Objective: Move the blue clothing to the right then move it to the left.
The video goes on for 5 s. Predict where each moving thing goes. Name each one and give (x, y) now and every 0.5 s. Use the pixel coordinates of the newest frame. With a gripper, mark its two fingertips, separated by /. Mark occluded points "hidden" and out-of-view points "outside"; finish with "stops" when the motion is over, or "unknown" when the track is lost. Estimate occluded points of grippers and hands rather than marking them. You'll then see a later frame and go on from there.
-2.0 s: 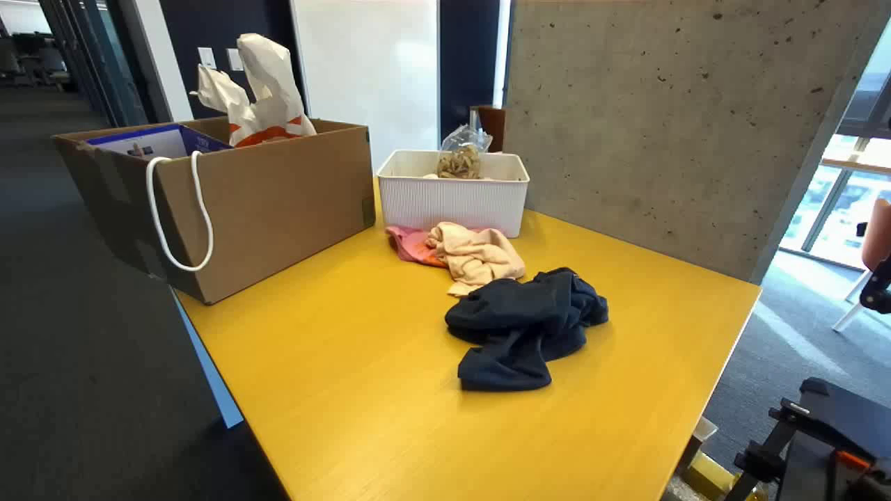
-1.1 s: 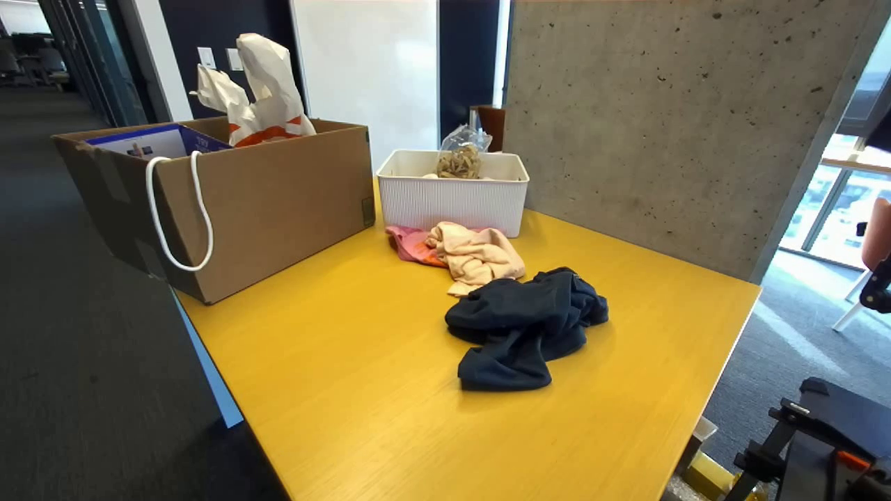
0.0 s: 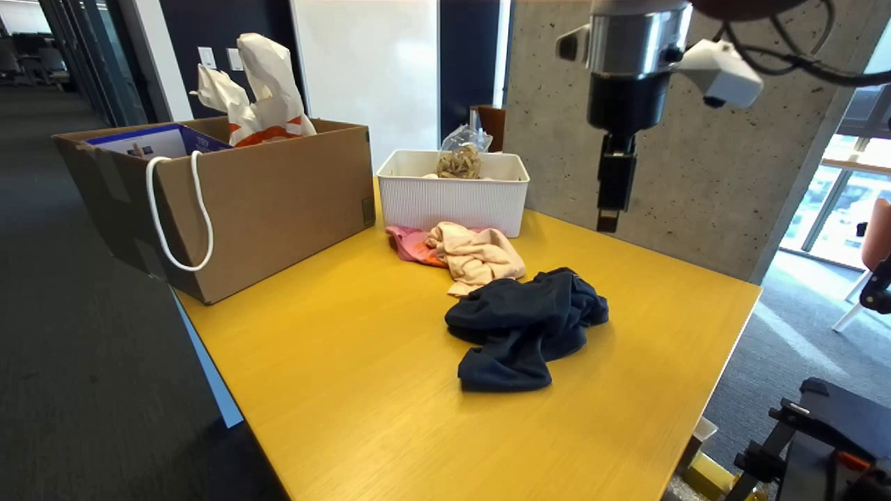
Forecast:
dark blue clothing: (526, 323) (526, 323) (526, 323) (526, 322) (526, 318) (523, 300) (518, 288) (515, 289) (517, 298) stops
gripper: (611, 192)/(608, 227) (584, 247)/(586, 283) (564, 278)/(572, 316) (552, 277)/(561, 306) (556, 275)/(558, 281) (534, 215)/(535, 218) (534, 169)/(535, 173) (519, 172)/(522, 184) (501, 157)/(502, 190) (497, 176)/(486, 210) (544, 204)/(529, 236)

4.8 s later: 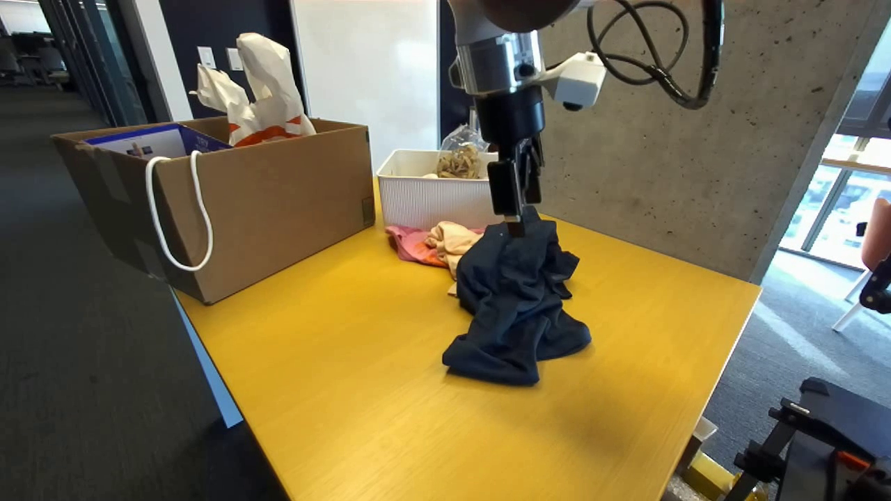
dark blue clothing: (517, 298) (517, 298) (517, 298) (517, 298) (517, 298) (517, 298) (517, 298) (510, 305) (495, 335) (479, 377) (475, 395)
gripper: (534, 202)/(520, 234) (546, 221)/(536, 256) (565, 334)/(581, 389) (596, 297)/(623, 343) (556, 300)/(582, 341) (513, 313)/(540, 351) (489, 331)/(517, 365) (485, 354)/(503, 374) (460, 400)/(461, 402) (419, 466)/(419, 467) (401, 494)/outside

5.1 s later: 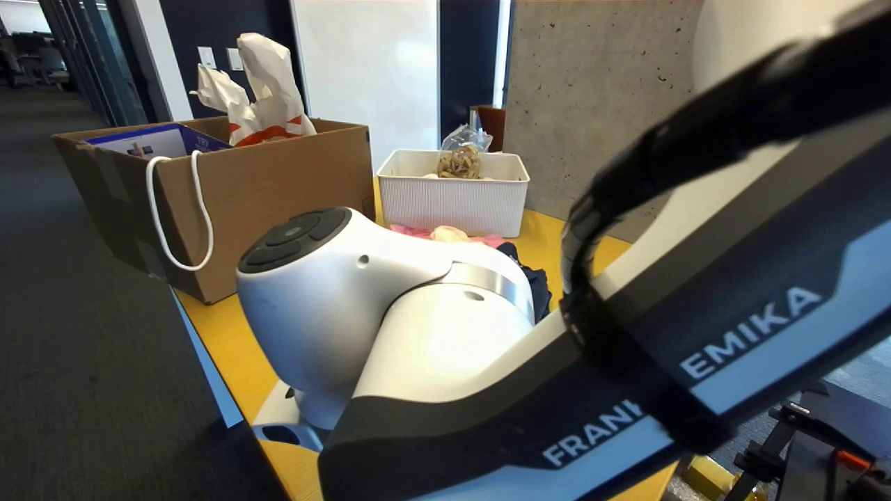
gripper: (404, 495)/outside (416, 472)/outside (479, 308)/(496, 376) (551, 245)/(569, 295) (570, 230)/(588, 271) (583, 196)/(590, 227) (572, 166)/(565, 185) (541, 166)/(527, 179) (528, 189)/(514, 202) (510, 222)/(499, 238) (505, 235)/(497, 252)

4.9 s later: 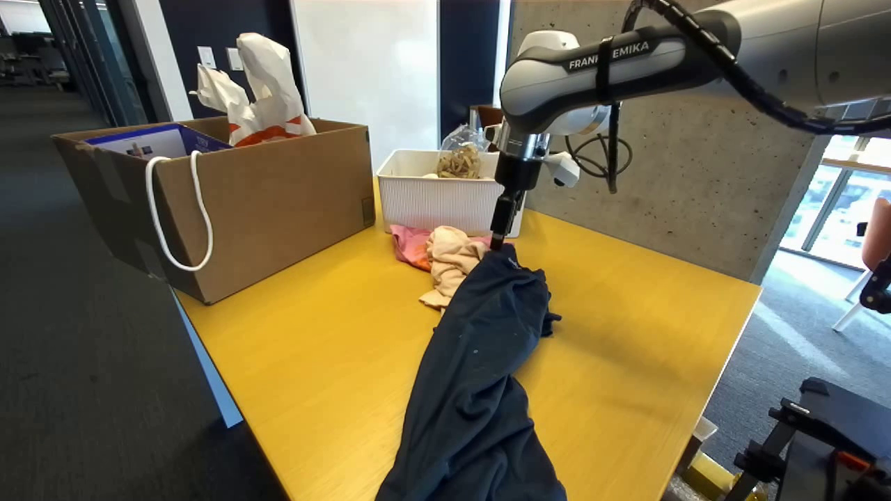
dark blue clothing: (475, 397) (475, 397) (475, 397) (475, 397) (475, 394) (476, 385) (478, 376) (480, 368) (483, 360) (477, 367) (471, 376)
gripper: (506, 233)/(497, 250) (504, 246)/(497, 264) (506, 264)/(502, 276) (504, 277)/(504, 279) (495, 267)/(494, 269) (497, 243)/(495, 245) (503, 229)/(501, 230) (485, 215)/(483, 217) (526, 196)/(524, 197) (518, 215)/(517, 217) (465, 226)/(464, 228)

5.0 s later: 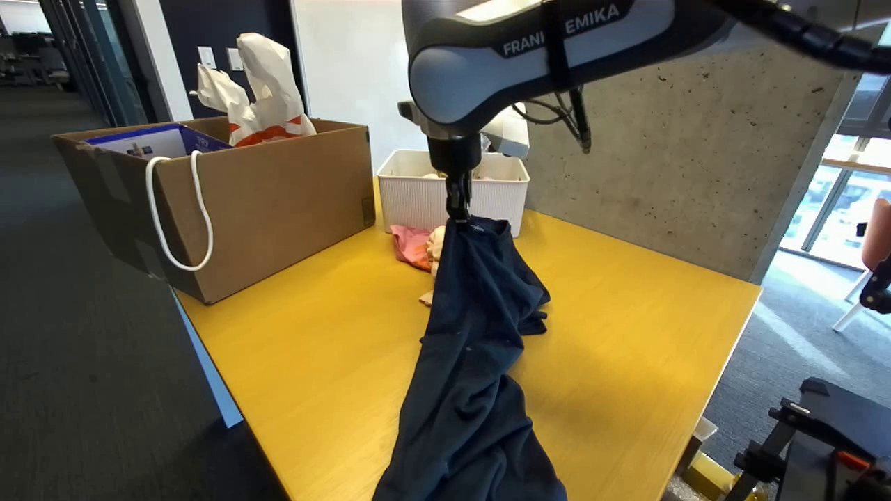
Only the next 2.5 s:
dark blue clothing: (471, 376) (466, 379) (462, 382) (458, 386) (456, 391) (454, 395)
gripper: (465, 226)/(464, 228) (416, 233)/(417, 235) (399, 265)/(400, 267) (394, 250)/(396, 253) (389, 224)/(394, 233) (406, 208)/(414, 234)

